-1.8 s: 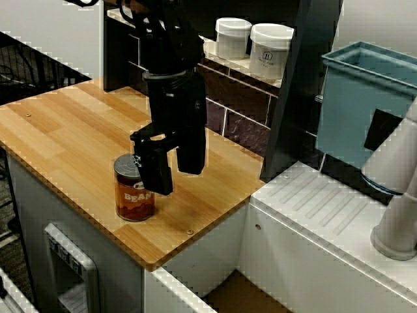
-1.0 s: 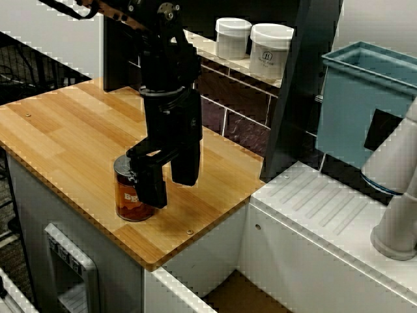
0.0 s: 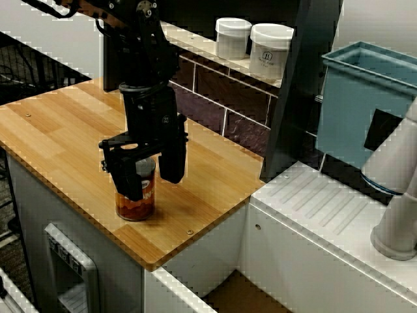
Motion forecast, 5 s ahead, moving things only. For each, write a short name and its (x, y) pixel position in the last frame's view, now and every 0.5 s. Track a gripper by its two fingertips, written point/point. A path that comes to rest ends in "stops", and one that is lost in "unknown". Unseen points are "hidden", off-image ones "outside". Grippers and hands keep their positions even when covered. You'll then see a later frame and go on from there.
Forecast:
orange can of beans: (135, 187) (128, 170) (119, 153) (104, 140) (93, 130) (91, 125) stops
black robot gripper: (132, 198)/(171, 180) (122, 185)/(160, 170) (111, 157)/(147, 145) (96, 137)/(131, 125) (85, 125)/(118, 113) (87, 111)/(117, 100) (91, 94)/(118, 85) (71, 77)/(96, 66) (75, 88)/(96, 75) (93, 102)/(113, 88) (99, 109)/(118, 94)

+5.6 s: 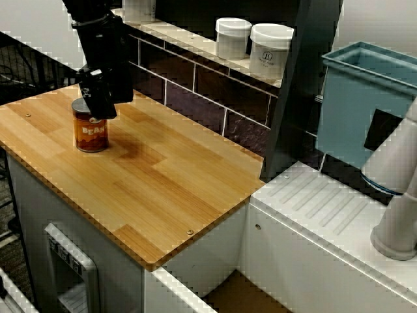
orange can of beans: (91, 125) (89, 124) (87, 123) (78, 119) (63, 112) (50, 106) stops
black robot gripper: (106, 118)/(123, 101) (99, 124)/(119, 108) (93, 130)/(115, 115) (79, 127)/(104, 113) (60, 117)/(89, 106) (47, 110)/(76, 100) (62, 104)/(84, 96) (66, 82)/(80, 72) (50, 68)/(55, 61) (45, 76)/(50, 67) (40, 83)/(45, 74)

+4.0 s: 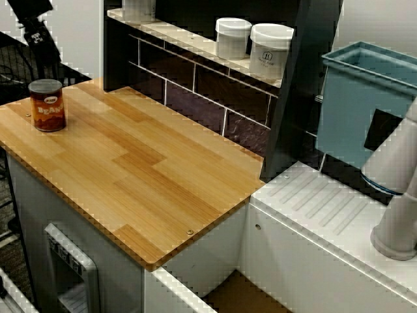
orange can of beans: (48, 106) (48, 106) (48, 106) (48, 106) (58, 115) (70, 126) (81, 133) (92, 140) (105, 147) (126, 158) (144, 170)
black robot gripper: (50, 68)/(55, 61) (45, 76)/(50, 67) (40, 83)/(45, 74) (35, 91)/(40, 81) (46, 98)/(50, 88) (62, 106)/(64, 95) (75, 111)/(73, 101) (85, 117)/(76, 108) (99, 123)/(85, 114) (118, 134)/(103, 124) (132, 143)/(119, 132)

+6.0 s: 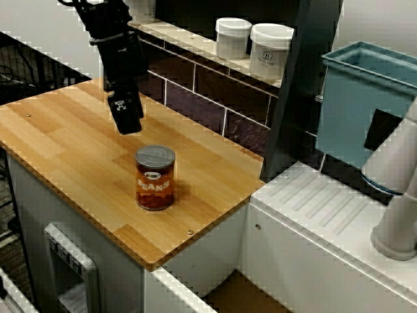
orange can of beans: (155, 177) (155, 177) (155, 177) (155, 177) (155, 177) (153, 177) (144, 172) (122, 158) (104, 140) (86, 124) (71, 108)
black robot gripper: (130, 132)/(135, 117) (145, 134)/(155, 118) (161, 136)/(175, 119) (170, 155)/(188, 134) (173, 184)/(190, 160) (170, 202)/(189, 179) (149, 192)/(177, 175) (117, 168)/(152, 157) (97, 143)/(132, 132) (79, 121)/(112, 109) (65, 105)/(95, 93)

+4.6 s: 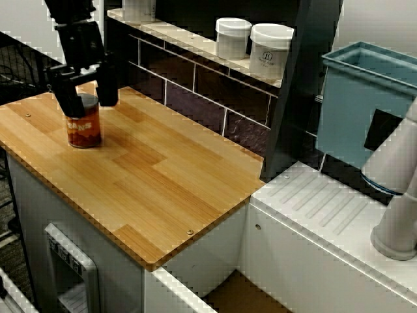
orange can of beans: (83, 121) (68, 105) (59, 102) (59, 102) (59, 102) (59, 102) (59, 102) (59, 102) (59, 102) (63, 103) (80, 107)
black robot gripper: (75, 117)/(108, 105) (62, 102)/(92, 90) (55, 89)/(81, 79) (54, 70)/(76, 59) (43, 60)/(58, 52) (30, 56)/(39, 50) (20, 68)/(28, 58) (18, 82)/(27, 69) (23, 98)/(32, 83) (32, 111)/(42, 94) (63, 115)/(70, 99)

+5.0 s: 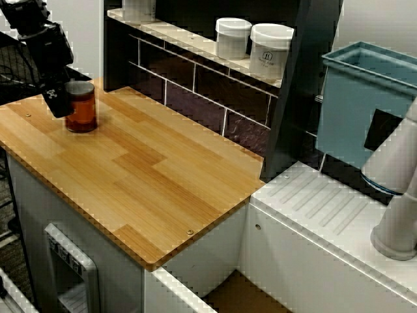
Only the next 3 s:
orange can of beans: (80, 107) (103, 107) (117, 110) (122, 112) stops
black robot gripper: (63, 115)/(70, 99) (90, 115)/(96, 98) (101, 111)/(109, 95) (97, 106)/(110, 92) (82, 97)/(102, 89) (87, 106)/(105, 96) (97, 113)/(113, 100)

